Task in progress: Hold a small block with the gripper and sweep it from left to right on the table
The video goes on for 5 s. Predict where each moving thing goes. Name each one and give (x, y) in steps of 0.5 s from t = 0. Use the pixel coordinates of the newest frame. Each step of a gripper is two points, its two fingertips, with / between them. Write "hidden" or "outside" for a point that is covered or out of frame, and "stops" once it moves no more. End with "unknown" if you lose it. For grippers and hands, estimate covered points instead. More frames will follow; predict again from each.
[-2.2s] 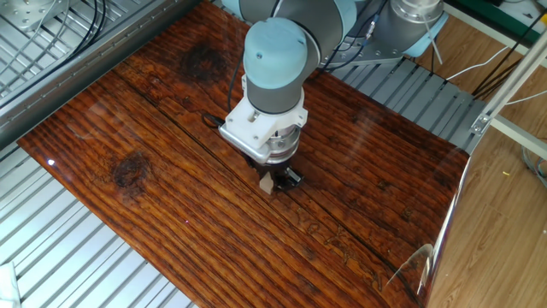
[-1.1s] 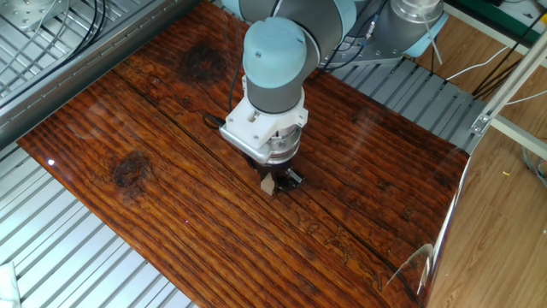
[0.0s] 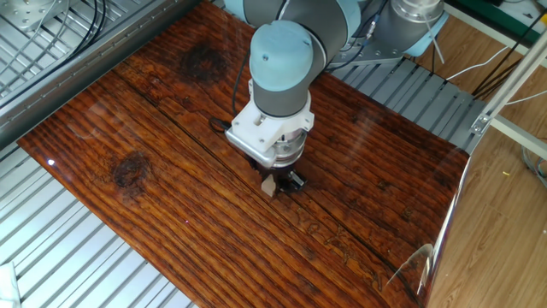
small wooden block: (269, 186) (273, 188) (276, 191) (282, 195) (286, 198) (290, 202) (295, 206) (297, 209) (297, 210) stops
black two-finger gripper: (265, 181)/(277, 189) (268, 183)/(280, 192) (272, 186)/(284, 194) (278, 190)/(290, 198) (282, 193)/(294, 202) (286, 197)/(298, 206) (291, 201)/(303, 210) (293, 203)/(305, 212) (293, 205)/(305, 214) stops

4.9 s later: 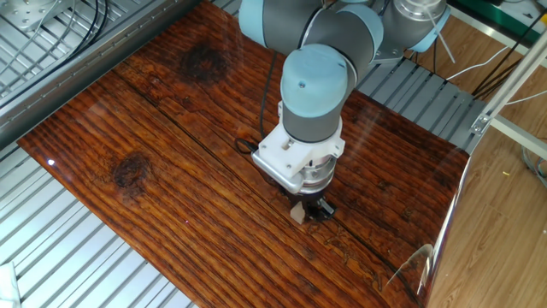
small wooden block: (299, 212) (301, 214) (305, 217) (307, 219) (308, 220) (302, 216) (295, 212) (287, 207) (280, 203) stops
black two-finger gripper: (295, 207)/(307, 216) (297, 209)/(309, 218) (300, 212)/(312, 220) (303, 214)/(315, 223) (303, 215)/(315, 223) (297, 210)/(309, 219) (291, 207)/(303, 215) (282, 202)/(295, 210) (275, 198)/(288, 205) stops

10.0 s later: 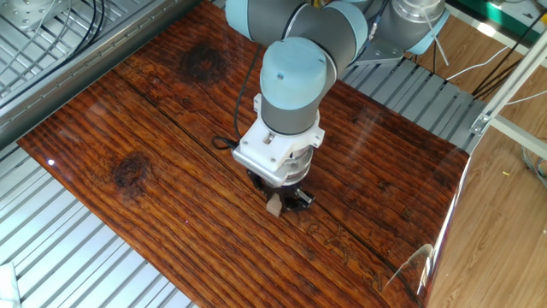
small wooden block: (274, 204) (276, 206) (278, 207) (279, 207) (280, 208) (282, 209) (287, 212) (294, 213) stops
black two-finger gripper: (269, 199)/(283, 207) (271, 201)/(285, 209) (273, 202)/(286, 209) (274, 202)/(287, 210) (275, 203)/(288, 210) (276, 203)/(290, 211) (282, 207)/(296, 214) (288, 208)/(302, 216) (291, 209)/(303, 216) (290, 207)/(303, 214) (286, 208)/(303, 219)

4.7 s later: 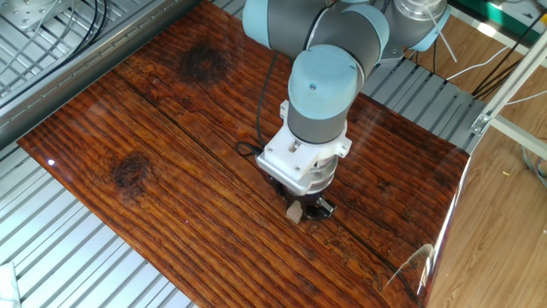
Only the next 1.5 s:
small wooden block: (295, 211) (292, 218) (289, 225) (289, 225)
black two-finger gripper: (290, 206)/(303, 214) (283, 209)/(303, 222) (277, 212)/(304, 230) (276, 213)/(298, 228)

